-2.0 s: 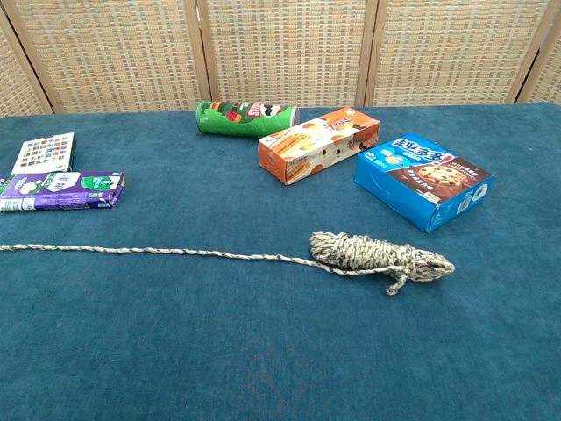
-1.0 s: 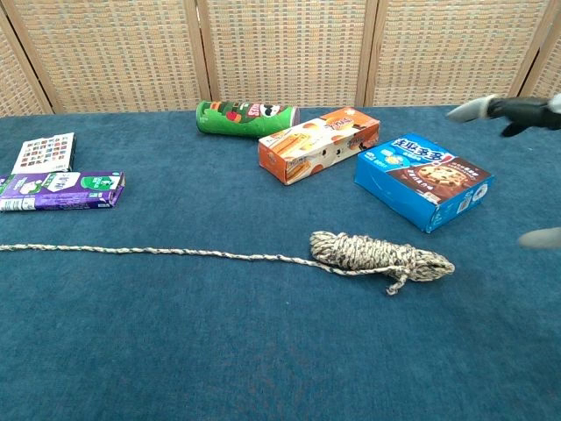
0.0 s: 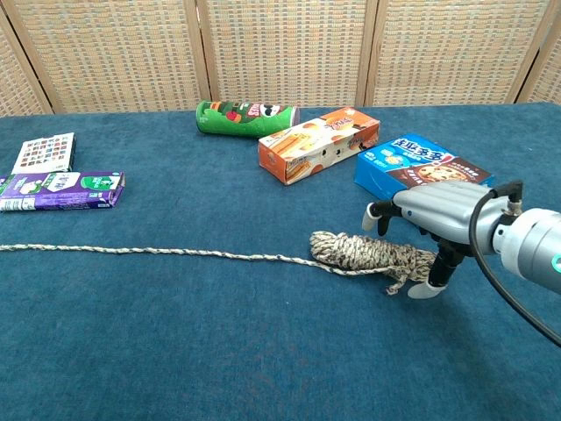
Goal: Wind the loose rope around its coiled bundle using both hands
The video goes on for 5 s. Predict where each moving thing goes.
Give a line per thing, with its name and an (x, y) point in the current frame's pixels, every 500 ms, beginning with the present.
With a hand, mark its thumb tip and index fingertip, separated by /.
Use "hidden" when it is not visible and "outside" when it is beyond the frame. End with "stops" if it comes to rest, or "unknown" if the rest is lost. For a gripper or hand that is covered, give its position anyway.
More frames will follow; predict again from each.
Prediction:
beige speckled rope bundle: (370, 256) (369, 257) (371, 258) (380, 249) (387, 246) (392, 251) (393, 253) (388, 253) (387, 249) (365, 211) (338, 171)
left robot hand: outside outside outside outside outside (19, 247)/(40, 212) (75, 253)/(89, 233) (80, 250)/(88, 239) (81, 251)/(82, 244) (67, 237)/(69, 231) (68, 196)/(73, 189)
right robot hand: (410, 294)/(366, 228) (401, 288)/(374, 239) (394, 279)/(381, 244) (404, 265)/(388, 233) (412, 262)/(396, 230) (416, 266)/(400, 235) (416, 270)/(401, 238) (413, 268)/(396, 236) (412, 266)/(395, 234) (388, 230)/(373, 195) (359, 189)/(345, 154)

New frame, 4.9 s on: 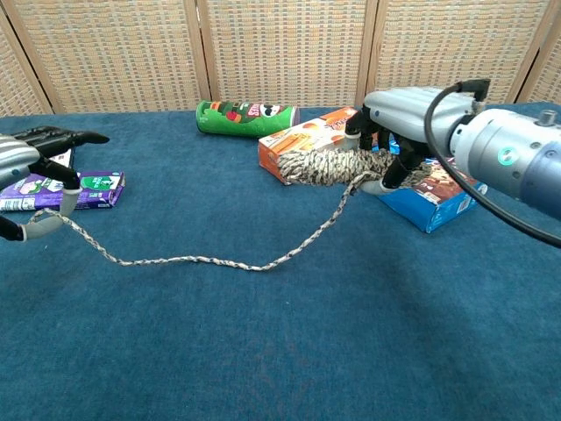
beige speckled rope bundle: (342, 168) (322, 182) (305, 196) (302, 201) (302, 208) (291, 231) (249, 158) (245, 88) (267, 49) (280, 53) (281, 89)
left robot hand: (60, 220)/(65, 214) (102, 99)/(106, 91) outside outside outside outside outside (115, 10)/(112, 1) (116, 66)/(114, 57) (114, 84)/(113, 75) (116, 29)/(114, 18)
right robot hand: (363, 187)/(348, 152) (345, 198)/(332, 165) (330, 211)/(315, 179) (328, 216)/(310, 184) (334, 220)/(313, 191) (323, 243)/(301, 213) (282, 188)/(264, 140) (265, 123)/(264, 75) (276, 73)/(284, 33) (287, 73)/(296, 38) (291, 108)/(294, 73)

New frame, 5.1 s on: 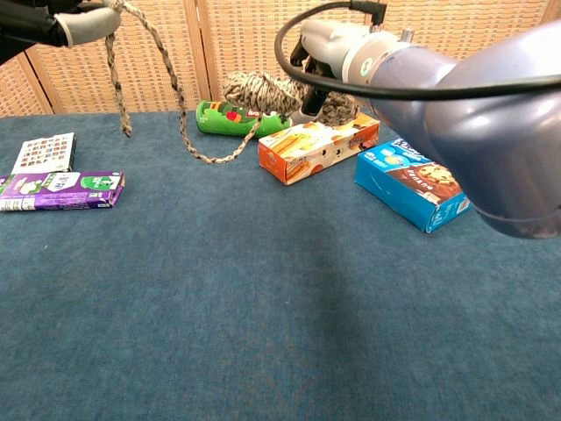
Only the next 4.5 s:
beige speckled rope bundle: (280, 97) (263, 122) (245, 160) (220, 172) (197, 140) (195, 94) (214, 72) (239, 56) (247, 48) (250, 46)
left robot hand: (117, 15)/(115, 3) outside outside outside outside (173, 37)/(169, 29) (170, 77)/(168, 68) (169, 103)/(166, 95) (170, 113)/(168, 104) (144, 103)/(140, 49)
right robot hand: (291, 117)/(293, 81) (282, 141)/(278, 107) (264, 178)/(252, 144) (247, 191)/(231, 154) (223, 166)/(210, 121) (211, 127)/(209, 79) (225, 103)/(231, 59) (248, 83)/(259, 43) (255, 71)/(269, 33) (259, 69)/(271, 29)

